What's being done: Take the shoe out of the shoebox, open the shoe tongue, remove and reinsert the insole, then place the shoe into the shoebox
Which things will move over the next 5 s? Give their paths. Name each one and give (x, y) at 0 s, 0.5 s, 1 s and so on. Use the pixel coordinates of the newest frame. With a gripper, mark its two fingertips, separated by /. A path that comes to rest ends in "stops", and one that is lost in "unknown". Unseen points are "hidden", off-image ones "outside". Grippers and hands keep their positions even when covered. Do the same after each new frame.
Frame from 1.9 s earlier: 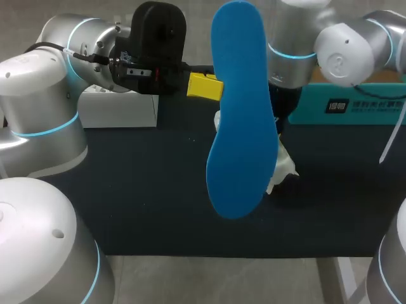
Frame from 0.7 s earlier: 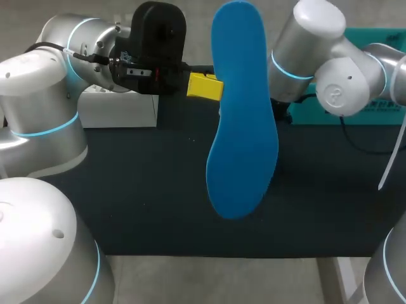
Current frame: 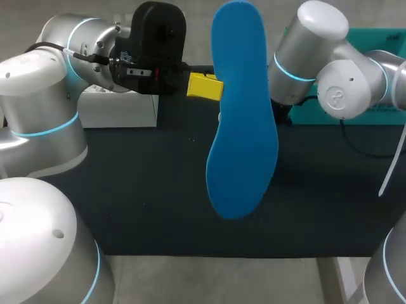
robot's right gripper: (247, 145)/(248, 145) (251, 149)/(253, 149) (245, 149)/(258, 151) (245, 136)/(274, 136) (249, 128)/(278, 127) (246, 119)/(275, 123) (265, 82)/(288, 100) (295, 68)/(306, 97) (306, 64)/(306, 93) (318, 36)/(311, 69) (318, 25)/(310, 62)

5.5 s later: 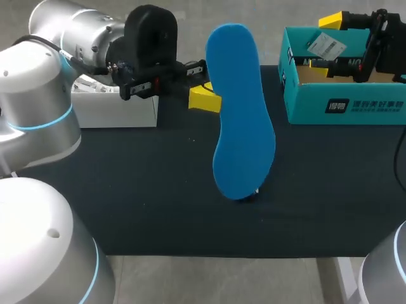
blue and black insole: (241, 112) (233, 93) (235, 92) (239, 90) (244, 91) (257, 83) (276, 80) (283, 75) (281, 75) (271, 85) (261, 94)
robot's left gripper: (221, 101)/(221, 101) (214, 91)/(214, 91) (216, 89)/(216, 89) (220, 90)/(220, 90) (228, 95)/(228, 95) (240, 90)/(240, 90) (262, 86)/(262, 86) (268, 78)/(268, 78) (272, 79)/(265, 85) (266, 68)/(230, 86) (277, 61)/(234, 72)
robot's right gripper: (318, 26)/(310, 62) (319, 25)/(310, 62) (318, 26)/(310, 62) (318, 25)/(310, 62) (318, 25)/(310, 62) (307, 30)/(301, 66) (293, 35)/(290, 60) (291, 47)/(290, 57) (289, 52)/(289, 54) (281, 63)/(281, 65) (266, 74)/(266, 76)

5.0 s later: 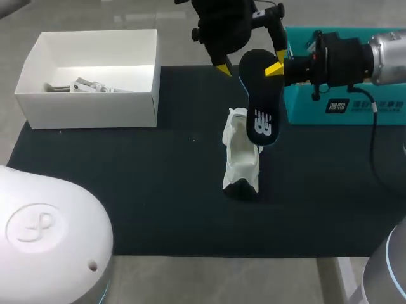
blue and black insole: (261, 94) (260, 95) (259, 96) (258, 96) (265, 93) (274, 91) (275, 87) (276, 75) (274, 75) (269, 75) (270, 75)
robot's left gripper: (277, 61)/(234, 72) (283, 54)/(237, 59) (284, 52)/(238, 55) (281, 53)/(236, 57) (274, 44)/(231, 59) (254, 21)/(221, 54) (247, 24)/(222, 62) (248, 16)/(233, 56) (246, 24)/(234, 59) (261, 30)/(258, 58) (263, 46)/(262, 61)
robot's right gripper: (266, 74)/(266, 76) (263, 73)/(263, 75) (264, 76)/(264, 78) (263, 76)/(263, 78) (269, 72)/(269, 74) (280, 71)/(279, 73) (280, 60)/(280, 62) (279, 54)/(279, 56) (277, 53)/(277, 55) (272, 53)/(272, 55) (273, 53)/(272, 55)

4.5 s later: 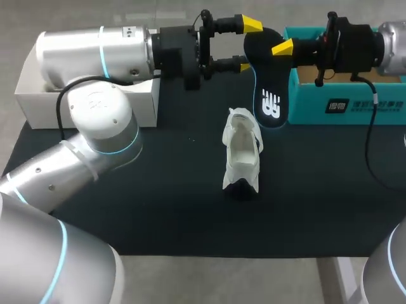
blue and black insole: (269, 75) (270, 75) (271, 75) (270, 75) (270, 75) (264, 77) (259, 78) (258, 75) (255, 81) stops
robot's left gripper: (261, 30)/(258, 58) (263, 46)/(262, 61) (266, 54)/(265, 65) (267, 61)/(267, 63) (266, 61)/(266, 62) (259, 62)/(259, 63) (254, 64)/(254, 65) (253, 60)/(253, 62) (249, 65)/(249, 67) stops
robot's right gripper: (272, 53)/(272, 55) (273, 53)/(272, 55) (274, 53)/(274, 55) (275, 53)/(275, 55) (277, 44)/(275, 63) (288, 47)/(287, 80) (302, 52)/(303, 86) (305, 86)/(316, 112) (352, 76)/(370, 103) (356, 82)/(379, 110) (350, 89)/(370, 117)

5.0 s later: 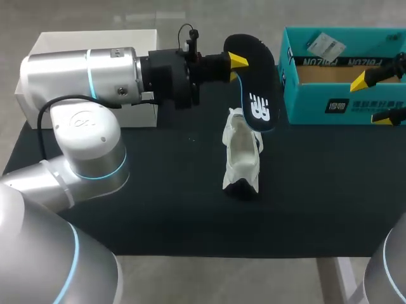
blue and black insole: (254, 80) (252, 81) (251, 81) (251, 81) (251, 81) (251, 81) (242, 105) (237, 140) (233, 169) (237, 172) (238, 172)
robot's left gripper: (247, 65)/(247, 66) (245, 66)/(245, 68) (245, 66)/(245, 67) (245, 65)/(244, 67) (245, 65)/(244, 67) (244, 65)/(244, 67) (237, 87)/(236, 89) (220, 131)/(220, 132) (226, 161)/(225, 162) (229, 160)/(229, 162) (230, 161)/(229, 162)

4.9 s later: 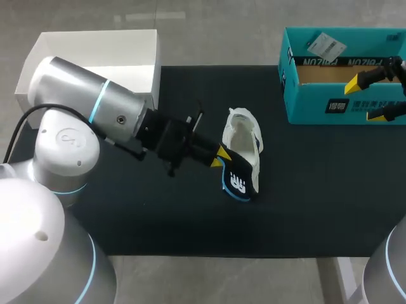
blue and black insole: (237, 172) (243, 172) (249, 172) (249, 170) (249, 167) (249, 163) (251, 159) (252, 155) (251, 151) (248, 152) (247, 152)
robot's left gripper: (230, 161)/(229, 162) (234, 164)/(233, 165) (244, 163)/(243, 164) (244, 162)/(244, 163) (248, 160)/(248, 161) (242, 159)/(241, 160) (246, 154)/(246, 155) (247, 152)/(246, 153) (246, 149)/(246, 150) (249, 145)/(246, 154) (246, 148)/(243, 157)

